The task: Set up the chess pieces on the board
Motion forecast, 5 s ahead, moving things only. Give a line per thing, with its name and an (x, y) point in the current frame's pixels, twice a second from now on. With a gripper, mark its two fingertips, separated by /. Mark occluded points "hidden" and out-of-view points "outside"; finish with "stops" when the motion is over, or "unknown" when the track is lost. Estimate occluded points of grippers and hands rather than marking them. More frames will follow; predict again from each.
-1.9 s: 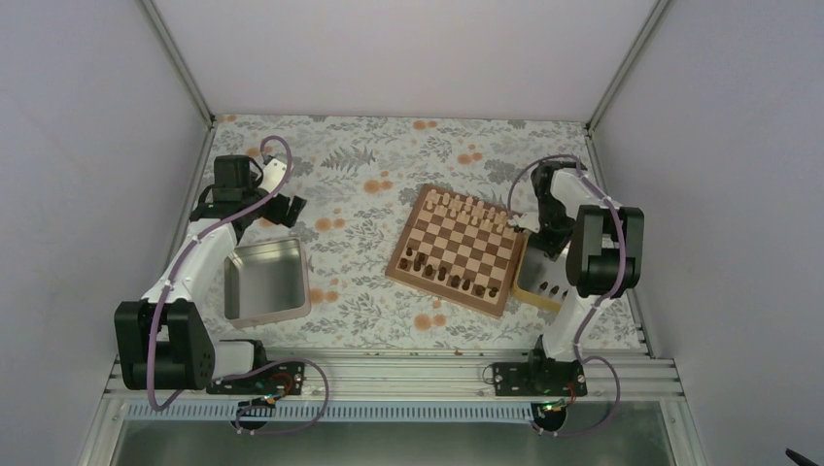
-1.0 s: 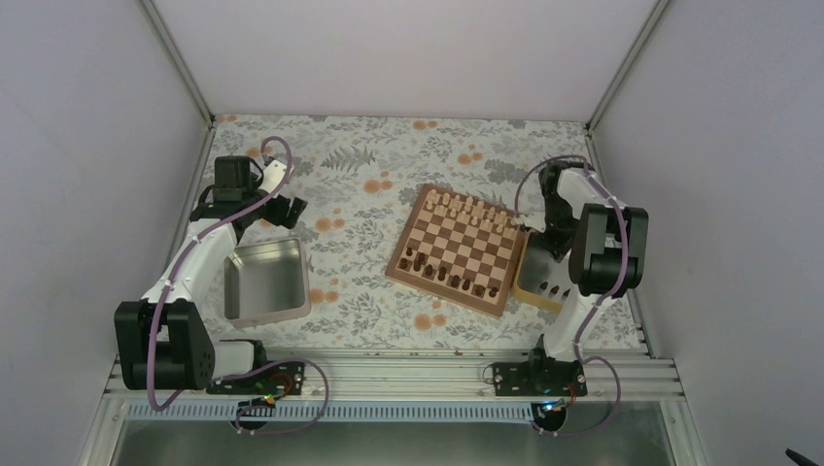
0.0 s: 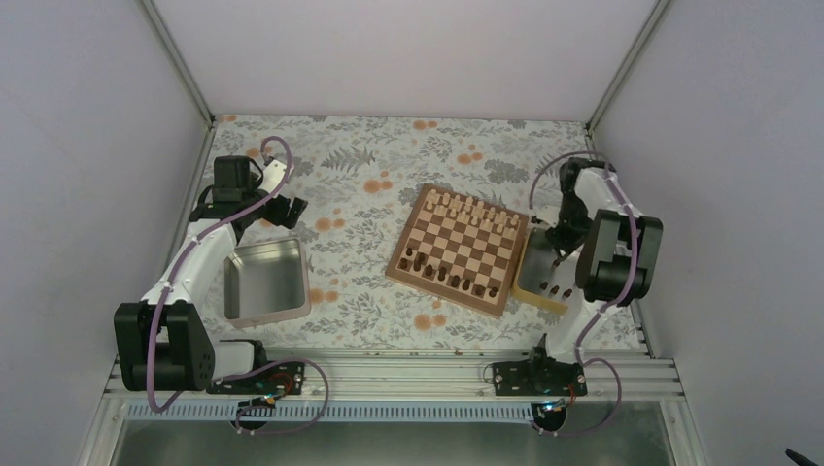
robot's right gripper: (563, 260)/(571, 254) (559, 276)/(570, 269) (556, 266)/(567, 260) (556, 263)/(565, 258) (556, 262)/(561, 259) (559, 257)/(561, 255) (528, 221)/(531, 219) (459, 232)/(460, 229) (435, 250)/(436, 247) (433, 256)/(434, 254) (434, 260)/(435, 258)

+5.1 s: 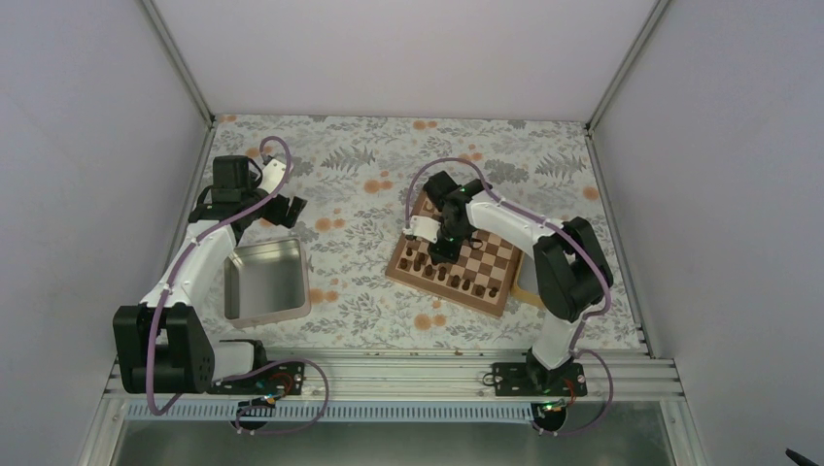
robot's right gripper: (435, 261)/(436, 258) (434, 263)/(436, 256) (440, 250)/(443, 243) (541, 240)/(549, 235) (543, 283)/(551, 279) (543, 285)/(552, 279) (542, 283)/(550, 278) (543, 284)/(547, 282) (543, 238)/(546, 236) (472, 240)/(475, 237) (446, 257)/(448, 253)

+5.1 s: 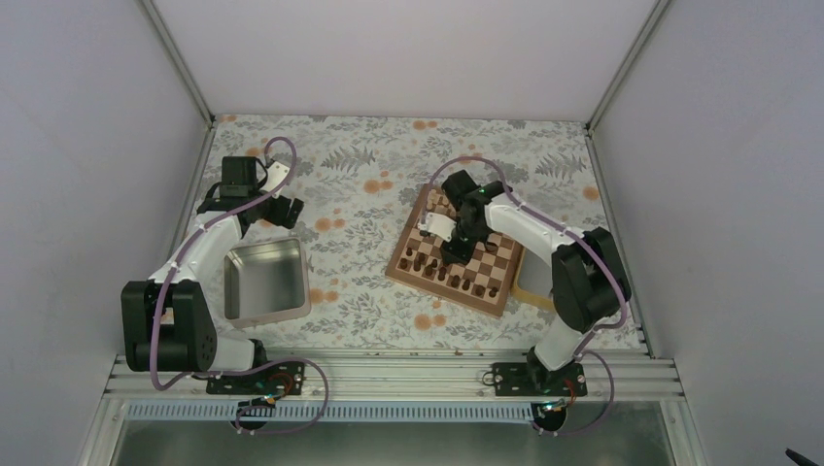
robot's right gripper: (445, 261)/(447, 258) (443, 263)/(445, 260) (444, 265)/(446, 260) (444, 266)/(448, 258) (510, 243)/(519, 235) (557, 290)/(568, 284) (558, 288)/(569, 283) (554, 290)/(562, 286) (562, 267)/(564, 266) (502, 234)/(504, 232) (463, 249)/(465, 246)

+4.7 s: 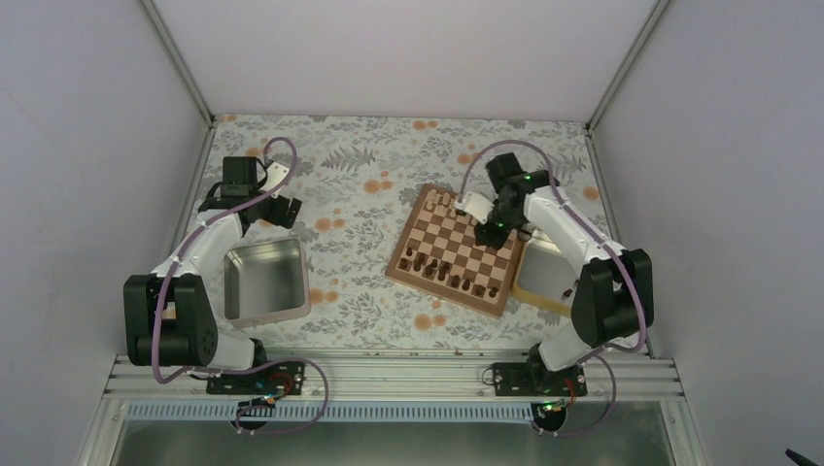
robot's right gripper: (479, 242)/(480, 239) (460, 257)/(462, 254) (457, 266)/(458, 263) (458, 269)/(459, 266) (456, 269)/(460, 262) (481, 240)/(487, 233) (554, 265)/(567, 258) (574, 271)/(587, 266) (565, 289)/(575, 284) (564, 295)/(573, 292) (574, 279)/(577, 277)

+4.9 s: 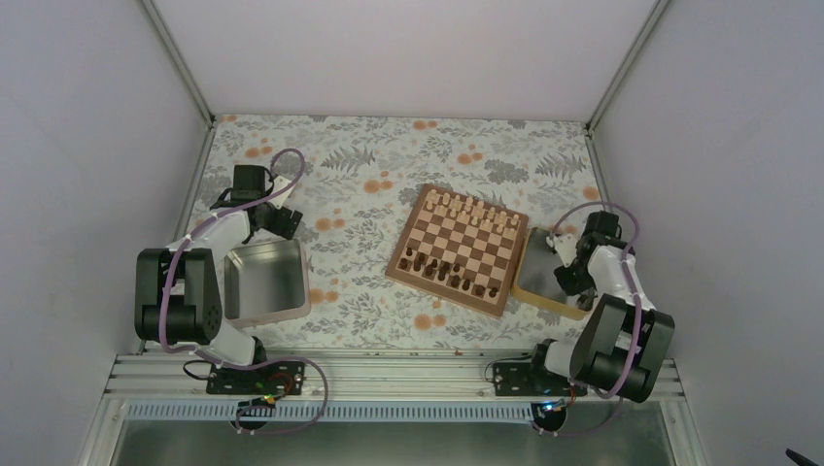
robot's right gripper: (571, 284)/(575, 283) (562, 256)/(566, 254) (507, 249)/(510, 246) (474, 261)/(476, 258) (469, 270)/(471, 267) (470, 276)/(473, 272) (470, 276)/(473, 271) (473, 267)/(477, 261) (541, 263)/(550, 257) (580, 279)/(589, 275) (579, 281)/(588, 277)

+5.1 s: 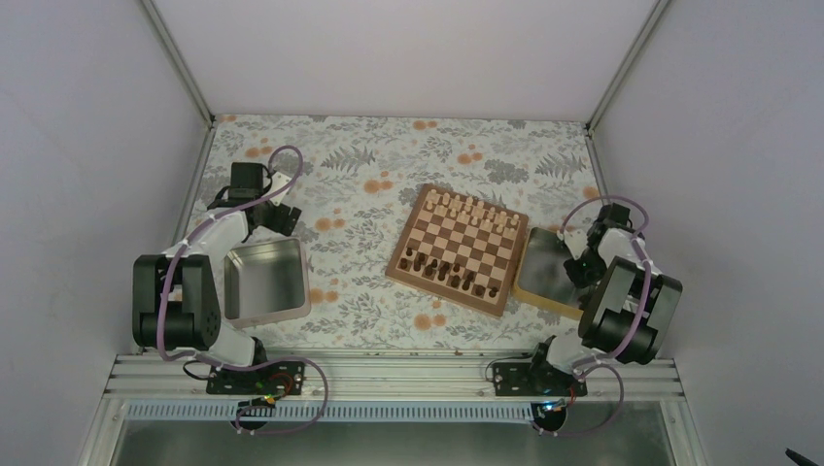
robot's right gripper: (578, 281)/(586, 278) (583, 268)/(586, 267) (524, 240)/(527, 238) (490, 263)/(492, 261) (482, 274)/(484, 271) (482, 277)/(484, 274) (482, 280)/(486, 275) (484, 275)/(488, 270) (537, 272)/(547, 266) (569, 297)/(579, 293) (578, 298)/(587, 294)

